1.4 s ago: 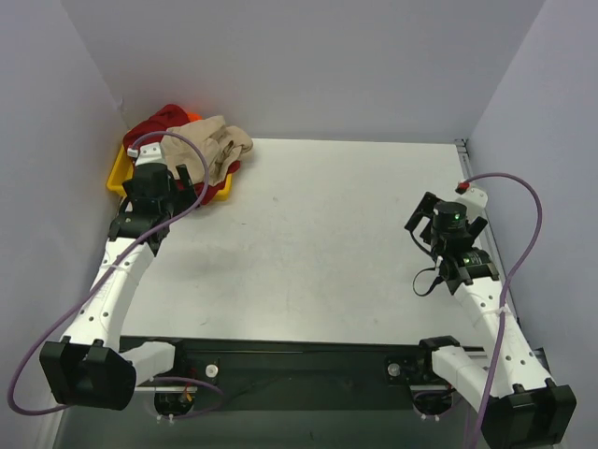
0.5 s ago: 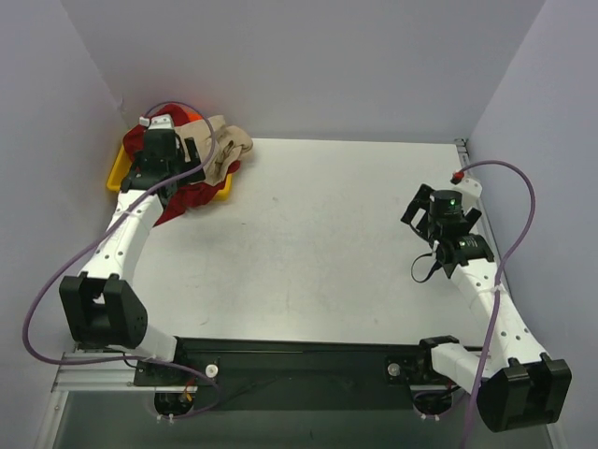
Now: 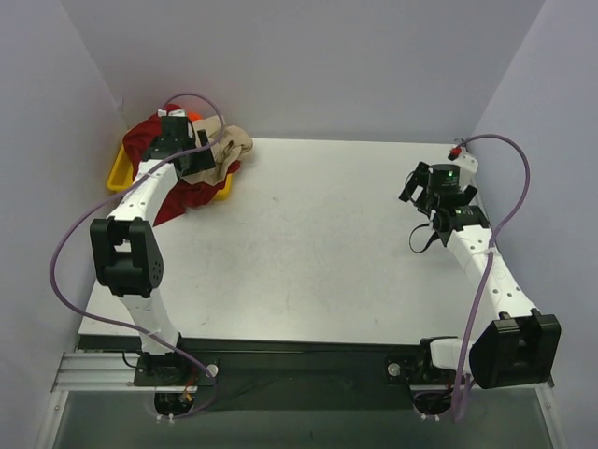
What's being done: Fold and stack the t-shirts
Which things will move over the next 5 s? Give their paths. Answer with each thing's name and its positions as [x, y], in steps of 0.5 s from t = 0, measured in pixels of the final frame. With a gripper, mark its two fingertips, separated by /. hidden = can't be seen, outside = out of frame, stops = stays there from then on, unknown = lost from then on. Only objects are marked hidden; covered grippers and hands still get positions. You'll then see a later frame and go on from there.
tan t-shirt: [206, 150] [210, 144] [215, 139] [227, 126] [300, 154] [351, 243] [361, 268] [361, 268] [359, 263] [348, 232] [337, 201]
robot's left gripper: [182, 172]/[209, 165] [198, 162]/[198, 162] [190, 115]/[190, 115] [219, 71]/[219, 71] [290, 34]/[290, 34] [267, 176]/[284, 175] [279, 241]/[296, 240] [285, 251]/[301, 250] [305, 237]/[305, 237] [284, 178]/[284, 178] [248, 153]/[248, 153]
robot's right gripper: [410, 192]/[443, 208] [408, 192]/[441, 208] [408, 192]/[439, 208] [410, 193]/[441, 209] [414, 196]/[445, 214] [410, 210]/[442, 227] [393, 240]/[423, 255] [392, 260]/[415, 272] [397, 251]/[400, 253] [415, 198]/[418, 200] [436, 161]/[439, 163]

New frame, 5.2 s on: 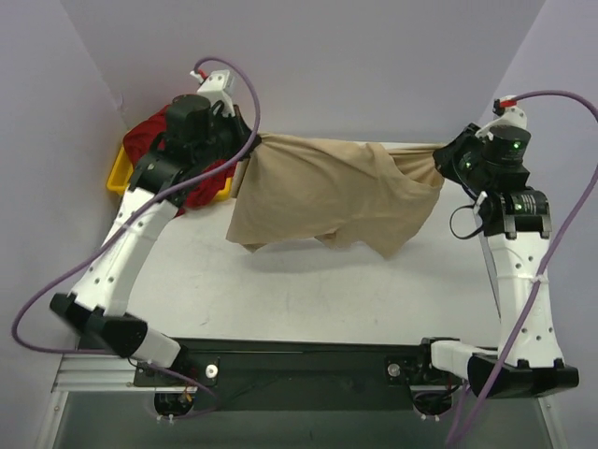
tan t-shirt: [333, 191] [335, 199] [337, 207] [337, 210] [337, 210] [337, 209] [337, 207] [336, 207] [336, 207] [338, 206] [343, 204]
robot's left gripper: [259, 138]/[259, 138] [268, 161]/[284, 160] [237, 225]/[253, 222] [226, 236]/[243, 232] [225, 235]/[241, 231] [224, 242]/[240, 238] [229, 252]/[245, 247] [238, 249]/[250, 244] [244, 243]/[245, 243] [228, 230]/[228, 230] [202, 191]/[202, 191]
robot's right gripper: [436, 152]/[440, 154] [421, 174]/[443, 188] [389, 254]/[409, 265] [374, 280]/[390, 287] [370, 291]/[382, 295] [374, 290]/[376, 291] [402, 249]/[404, 250] [403, 251]/[405, 252] [403, 251]/[405, 252] [428, 205]/[431, 206] [480, 160]/[483, 162]

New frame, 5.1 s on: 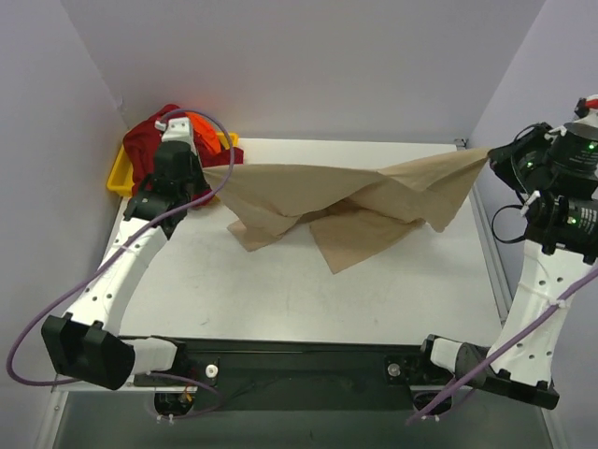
tan t-shirt: [346, 203] [351, 186] [346, 208] [375, 128] [359, 161] [349, 227] [338, 258] [335, 268] [335, 268] [336, 261] [339, 248]
robot's left gripper: [197, 173]/[197, 173] [163, 95]/[163, 95] [225, 96]/[225, 96] [200, 62]/[200, 62] [127, 62]/[127, 62] [194, 108]/[194, 108] [222, 165]/[242, 163] [232, 220]/[251, 216] [244, 244]/[262, 240] [249, 238]/[267, 233] [254, 219]/[271, 216]
robot's right gripper: [495, 151]/[497, 154] [558, 116]/[561, 119] [505, 111]/[507, 113] [553, 73]/[556, 76] outside [490, 60]/[493, 62] [407, 150]/[431, 161] [393, 212]/[419, 224] [386, 238]/[410, 251] [388, 242]/[410, 256] [389, 226]/[409, 240]

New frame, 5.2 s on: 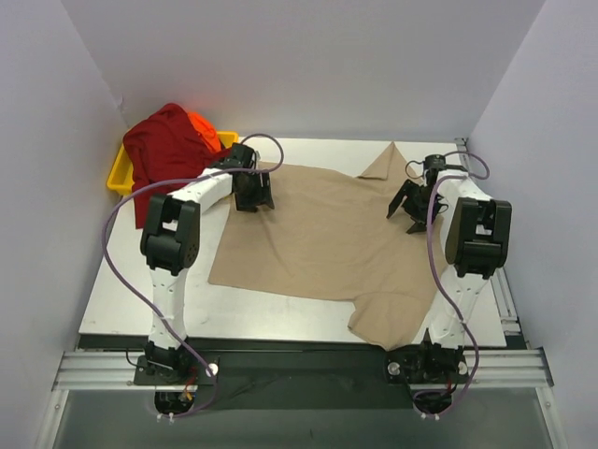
tan t-shirt: [339, 240] [343, 225] [343, 223] [343, 223] [343, 223] [343, 223] [343, 223] [343, 223] [343, 220] [343, 212] [343, 211]
robot's left gripper: [256, 212]/[273, 208] [260, 194]/[277, 192] [263, 189]/[280, 187] [239, 202]/[256, 201] [209, 247]/[223, 244] [211, 254]/[220, 252] [219, 254]/[219, 254] [221, 250]/[221, 250] [221, 241]/[221, 241] [224, 226]/[224, 226] [225, 223]/[225, 223]
robot's right gripper: [389, 218]/[409, 233] [393, 199]/[412, 214] [393, 182]/[410, 198] [392, 185]/[411, 201] [389, 224]/[408, 239] [389, 229]/[409, 245] [390, 238]/[410, 253] [391, 270]/[413, 285] [392, 260]/[414, 273] [392, 238]/[413, 251] [392, 228]/[413, 241]

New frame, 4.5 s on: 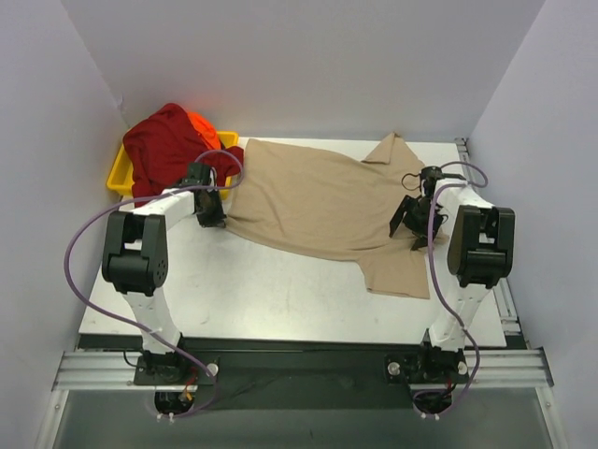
tan t-shirt: [343, 210] [343, 211] [343, 211] [343, 211] [343, 211] [343, 212] [341, 217] [338, 226] [335, 231] [335, 221] [336, 213]
robot's left gripper: [224, 226]/[224, 226] [225, 223]/[225, 223] [227, 223]/[227, 223] [224, 221]/[224, 221] [224, 221]/[224, 221] [223, 221]/[223, 221] [218, 235]/[218, 235] [210, 248]/[210, 248] [208, 258]/[208, 258] [216, 229]/[216, 229] [221, 214]/[221, 214]
robot's right gripper: [392, 237]/[413, 249] [393, 229]/[414, 242] [412, 276]/[428, 287] [417, 299]/[429, 307] [415, 302]/[423, 307] [418, 303]/[421, 305] [424, 310]/[427, 311] [423, 318]/[426, 320] [422, 311]/[425, 314] [426, 262]/[428, 264] [428, 228]/[430, 230]

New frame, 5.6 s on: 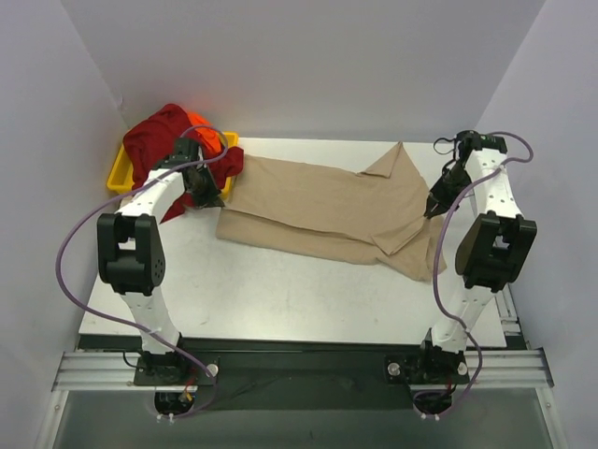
robot's left gripper: [223, 205]/[223, 205] [219, 201]/[230, 195] [247, 219]/[258, 214] [250, 228]/[261, 223] [250, 227]/[260, 223] [250, 227]/[260, 222] [249, 227]/[260, 223] [249, 228]/[260, 225] [251, 229]/[263, 226] [258, 227]/[269, 224] [255, 239]/[267, 235]
robot's right gripper: [427, 216]/[429, 218] [414, 200]/[432, 213] [422, 255]/[436, 265] [429, 270]/[440, 278] [426, 271]/[437, 279] [423, 276]/[429, 280] [437, 275]/[441, 276] [442, 277]/[454, 282] [421, 253]/[436, 260] [386, 246]/[400, 252] [380, 248]/[393, 253]

